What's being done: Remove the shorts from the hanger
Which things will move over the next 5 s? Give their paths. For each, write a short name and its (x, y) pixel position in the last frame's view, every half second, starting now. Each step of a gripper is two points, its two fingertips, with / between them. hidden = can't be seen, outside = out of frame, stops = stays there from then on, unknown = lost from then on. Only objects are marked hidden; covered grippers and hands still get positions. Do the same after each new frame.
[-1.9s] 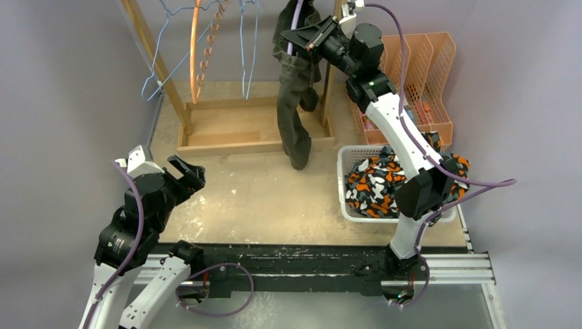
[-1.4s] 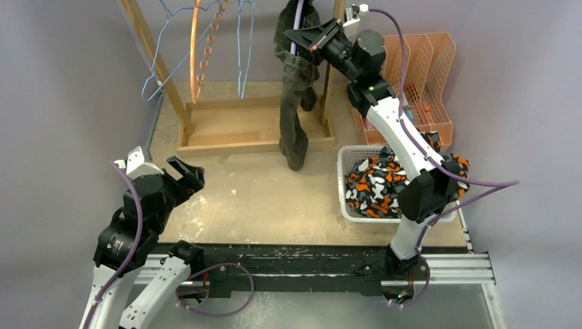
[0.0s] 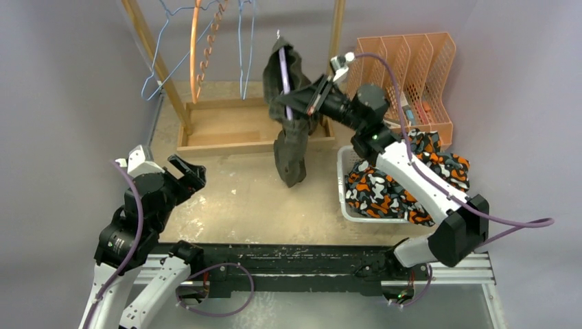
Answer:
dark olive shorts: (289, 109) (295, 157) (296, 168) (294, 170) (293, 170) (292, 170) (291, 170) (288, 169) (284, 167) (281, 165) (277, 163)
purple plastic hanger: (285, 80) (293, 141) (292, 162) (286, 169) (281, 170) (279, 171) (276, 172) (272, 172) (267, 171) (264, 168) (261, 166)
robot's left gripper: (181, 181)/(203, 167) (196, 170)/(216, 159) (243, 155)/(254, 148) (254, 173)/(266, 166) (267, 171)/(277, 163) (278, 177)/(286, 171) (279, 174)/(283, 172) (279, 174)/(281, 173) (273, 171)/(275, 170) (275, 170)/(277, 170) (269, 167)/(271, 167)
robot's right gripper: (278, 97)/(278, 97) (289, 155)/(290, 155) (287, 184)/(287, 184) (279, 184)/(280, 184) (276, 187)/(276, 187) (273, 188)/(274, 188) (272, 190)/(272, 190) (269, 190)/(270, 190) (281, 177)/(290, 177) (283, 194)/(290, 198) (268, 194)/(277, 200)

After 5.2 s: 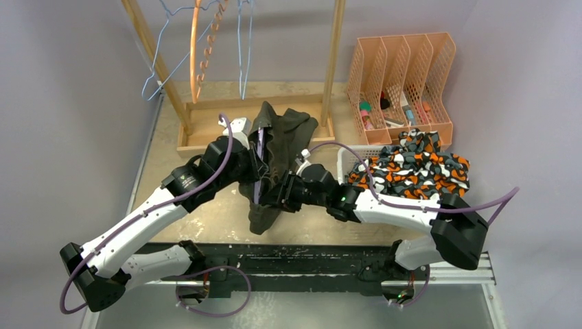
dark olive shorts: (276, 162) (276, 162) (276, 160) (273, 161) (271, 163) (270, 164) (270, 164) (270, 164) (269, 164) (265, 164) (258, 166)
purple plastic hanger: (259, 164) (257, 164) (255, 163) (252, 163) (252, 165) (252, 166) (253, 167) (252, 167) (252, 167) (250, 168) (246, 175)
robot's left gripper: (264, 167)/(267, 167) (261, 165)/(263, 165) (260, 163)/(263, 163) (259, 160)/(261, 159) (257, 158)/(260, 157) (262, 156)/(264, 155) (258, 155)/(261, 155) (257, 155)/(259, 154) (256, 155)/(258, 154) (253, 148)/(256, 147) (245, 153)/(248, 152)
robot's right gripper: (261, 199)/(267, 203) (261, 202)/(264, 204) (261, 202)/(262, 203) (264, 206)/(264, 206) (265, 215)/(265, 215) (262, 214)/(269, 214) (265, 209)/(271, 214) (261, 212)/(263, 213) (262, 213)/(262, 213) (267, 222)/(267, 222) (265, 228)/(265, 228)

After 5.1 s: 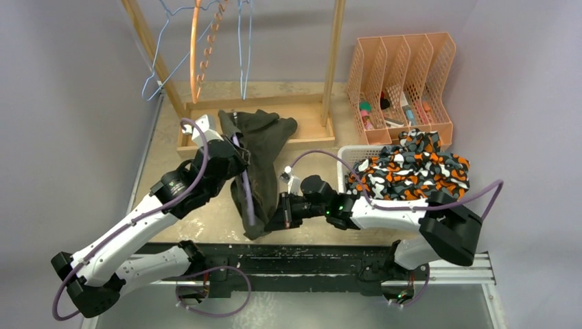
dark olive shorts: (256, 167) (257, 171) (258, 172) (260, 174) (266, 177) (271, 177) (276, 178) (281, 178) (287, 175) (281, 176) (278, 178)
purple plastic hanger: (245, 177) (239, 180) (238, 183) (241, 187) (249, 189) (254, 189) (258, 188) (262, 188) (261, 182) (244, 179) (216, 161)
robot's left gripper: (244, 152)/(247, 151) (242, 155)/(245, 154) (251, 157)/(254, 156) (264, 165)/(266, 165) (276, 173)/(278, 174) (282, 181)/(283, 182) (285, 182)/(286, 183) (286, 183)/(287, 183) (282, 179)/(284, 180) (256, 174)/(258, 175) (229, 161)/(231, 162)
robot's right gripper: (266, 231)/(266, 231) (270, 233)/(270, 233) (275, 222)/(280, 220) (288, 197)/(305, 195) (291, 188)/(305, 179) (289, 169)/(299, 165) (303, 160)/(304, 160) (313, 161)/(313, 161) (322, 150)/(322, 150) (304, 154)/(304, 154) (290, 172)/(290, 172)

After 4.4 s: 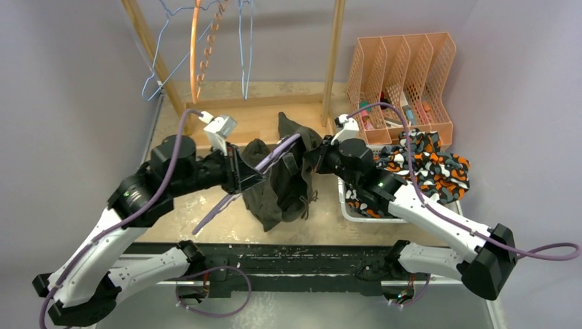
dark olive shorts: (282, 176) (278, 178) (275, 179) (268, 183) stops
purple plastic hanger: (248, 182) (220, 163) (203, 152) (216, 156) (244, 162) (270, 168) (285, 173) (286, 173) (297, 169) (309, 165) (317, 162)
robot's left gripper: (263, 174)/(265, 175) (234, 166)/(236, 167) (216, 150)/(219, 151) (231, 153)/(233, 154) (260, 160)/(262, 161) (288, 171)/(289, 171) (296, 172)/(297, 172) (296, 173)/(297, 173) (292, 174)/(297, 176) (266, 174)/(281, 185) (273, 182)/(288, 190)
robot's right gripper: (306, 154)/(306, 154) (292, 166)/(293, 166) (274, 191)/(274, 191) (264, 188)/(271, 185) (286, 174)/(294, 170) (289, 166)/(292, 164) (293, 157)/(293, 158) (292, 152)/(292, 153) (297, 152)/(297, 152) (309, 142)/(310, 142) (311, 145)/(311, 145)

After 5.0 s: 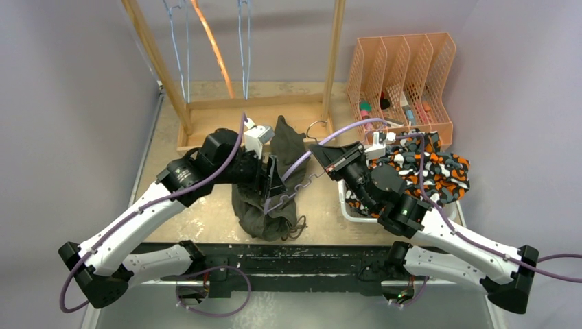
purple plastic hanger: (317, 162) (320, 164) (323, 165) (309, 148) (298, 124) (295, 106) (294, 103) (294, 101) (293, 106) (293, 115) (285, 112)
robot's left gripper: (273, 182)/(287, 190) (281, 194)/(283, 196) (281, 194)/(282, 195) (271, 179)/(274, 179) (268, 155)/(270, 156) (272, 138)/(275, 139) (262, 136)/(266, 137) (257, 129)/(261, 130) (264, 143)/(267, 144) (264, 145)/(267, 146) (259, 143)/(267, 145)
robot's right gripper: (311, 145)/(311, 145) (311, 146)/(311, 146) (311, 145)/(312, 147) (305, 146)/(308, 151) (313, 153)/(318, 160) (324, 158)/(330, 165) (318, 162)/(326, 168) (321, 159)/(329, 164) (293, 110)/(304, 113) (270, 109)/(278, 114) (272, 102)/(272, 102)

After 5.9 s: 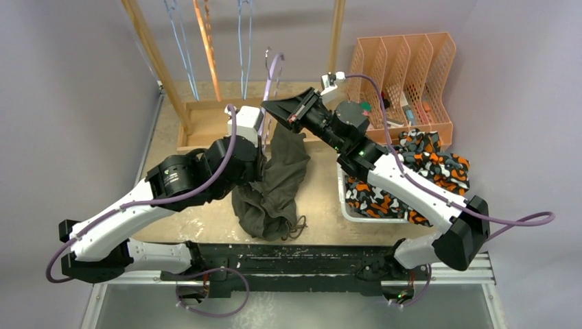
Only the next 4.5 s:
dark olive shorts: (269, 183) (269, 183) (269, 183) (269, 183) (269, 183) (269, 183) (269, 183) (269, 183) (276, 182) (288, 185)
purple plastic hanger: (270, 105) (273, 71) (277, 50) (282, 38) (284, 38) (272, 40) (282, 40) (272, 40) (277, 40) (277, 40)
robot's left gripper: (261, 156)/(264, 157) (273, 122)/(276, 123) (279, 89)/(283, 89) (281, 77)/(284, 77) (281, 79)/(290, 79) (248, 102)/(271, 102) (204, 158)/(229, 157) (183, 177)/(208, 168) (182, 176)/(207, 167) (199, 177)/(222, 167)
robot's right gripper: (263, 104)/(263, 104) (290, 103)/(292, 109) (340, 121)/(341, 127) (315, 130)/(322, 137) (323, 143)/(330, 150) (309, 163)/(322, 171) (281, 177)/(303, 180) (246, 194)/(272, 189) (260, 201)/(274, 196) (296, 199)/(297, 199)

